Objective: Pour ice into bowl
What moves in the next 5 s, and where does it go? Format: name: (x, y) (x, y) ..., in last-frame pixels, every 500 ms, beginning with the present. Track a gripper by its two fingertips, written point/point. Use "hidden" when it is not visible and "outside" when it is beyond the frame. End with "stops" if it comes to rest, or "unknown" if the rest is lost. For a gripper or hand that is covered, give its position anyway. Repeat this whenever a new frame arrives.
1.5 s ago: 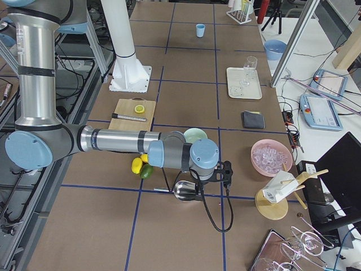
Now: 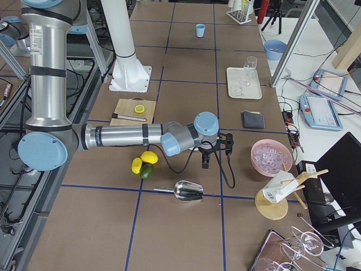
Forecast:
pale green bowl: hidden hidden hidden (195, 139) (195, 139) (197, 129) (201, 109) (205, 89) (200, 67) (198, 60) (196, 55)
robot's left gripper: outside outside/(205, 2) (201, 5)/(200, 10) (200, 4)/(199, 9) (200, 6)/(198, 11) (196, 15)/(195, 21) (194, 19)/(193, 25) (193, 21)/(192, 27) (194, 21)/(193, 27) (197, 27)/(196, 33) (198, 29)/(198, 35)
robot's right gripper: (208, 147)/(206, 164) (200, 138)/(197, 153) (192, 140)/(189, 155) (189, 146)/(187, 156) (189, 146)/(187, 155) (187, 148)/(187, 149) (194, 127)/(194, 128) (199, 95)/(199, 96) (194, 71)/(193, 72) (192, 63)/(192, 63) (192, 60)/(191, 61)

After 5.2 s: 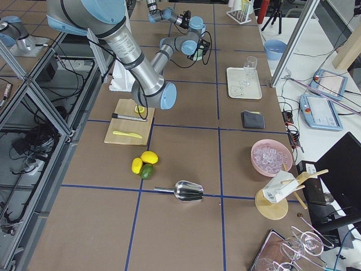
pale green bowl: (195, 54) (194, 54) (193, 55) (192, 56) (191, 59) (191, 61) (191, 60) hidden hidden hidden hidden
light blue cup: (200, 30) (201, 30) (201, 30) (202, 30) (203, 30) (205, 30) (207, 27) (205, 26) (203, 26) (200, 27) (199, 28)
robot's left gripper: (198, 29)/(198, 35) (199, 29)/(199, 35) (201, 27)/(201, 33) (202, 30)/(203, 36) (204, 29)/(204, 35) (207, 30)/(207, 35) (210, 27)/(209, 31) (209, 24)/(209, 28) (205, 26)/(205, 30) (203, 28)/(202, 32) (202, 31)/(202, 35)
robot's right gripper: (192, 59)/(191, 60) (190, 59)/(190, 59) (189, 59)/(188, 59) (188, 62)/(187, 62) (188, 62)/(187, 64) (190, 56)/(186, 64) (196, 50)/(191, 60) (197, 58)/(192, 69) (198, 62)/(193, 73) (198, 64)/(193, 75) (198, 65)/(193, 76)

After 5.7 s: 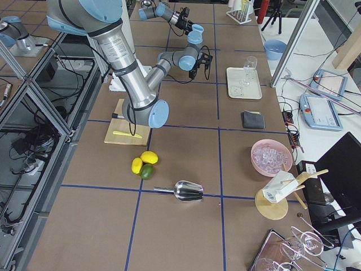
robot's left gripper: (199, 32)/(198, 37) (200, 40)/(200, 44) (200, 40)/(200, 44) (200, 39)/(200, 45) (200, 38)/(200, 44) (200, 36)/(199, 44) (200, 35)/(199, 44) stops

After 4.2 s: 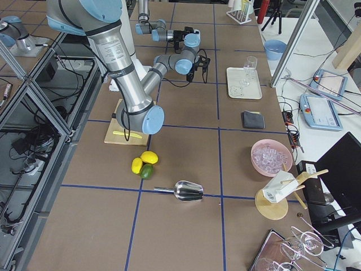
light blue cup: (195, 35) (195, 35) (195, 34) (195, 34) (195, 34) (195, 33) (194, 32) (195, 30) (197, 26) (200, 21) (201, 20)
robot's left gripper: (199, 33)/(198, 40) (199, 33)/(198, 39) (199, 33)/(198, 39) (199, 33)/(198, 38) (199, 32)/(198, 38) (199, 34)/(197, 40) (198, 32)/(194, 38) (202, 27)/(198, 35) (207, 22)/(202, 29) stops
robot's right gripper: (195, 71)/(191, 81) (195, 71)/(191, 81) (195, 71)/(191, 81) (195, 71)/(191, 81) (195, 70)/(190, 81) (195, 70)/(190, 81) (195, 69)/(190, 80) (195, 68)/(190, 79) (194, 67)/(190, 78) (193, 65)/(188, 76) (191, 63)/(187, 74)

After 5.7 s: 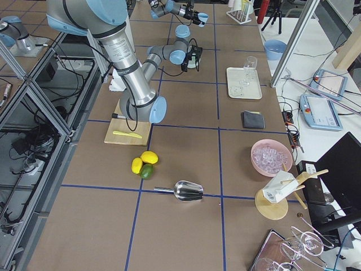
light blue cup: (202, 20) (200, 25) (198, 29) (198, 30) (198, 30) (198, 31) (197, 31) stops
robot's left gripper: (204, 19)/(204, 24) (200, 28)/(200, 32) (200, 29)/(200, 34) (200, 30)/(200, 34) (200, 30)/(200, 34) (199, 29)/(199, 35) (199, 29)/(199, 35) (199, 29)/(199, 35) (198, 27)/(198, 33) (197, 26)/(197, 33) (196, 25)/(195, 31)

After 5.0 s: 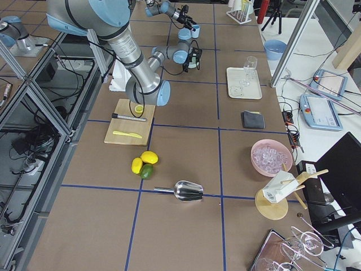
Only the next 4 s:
pale green bowl: (191, 61) (191, 61) (191, 61) (191, 59) (192, 55) (197, 61) (204, 69) (207, 84) (204, 115)
robot's left gripper: (196, 25)/(195, 31) (194, 22)/(193, 28) (195, 19)/(193, 26) (197, 16)/(195, 22) (200, 10)/(197, 17) (210, 6)/(205, 14) (214, 1)/(209, 9) (212, 5)/(206, 12) (210, 6)/(205, 12)
robot's right gripper: (190, 62)/(187, 72) (188, 63)/(185, 73) (188, 66)/(186, 72) (187, 68)/(186, 69) (189, 61)/(189, 62) (195, 62)/(195, 63) (204, 73)/(203, 74) (207, 91)/(207, 92) (203, 124)/(203, 125)

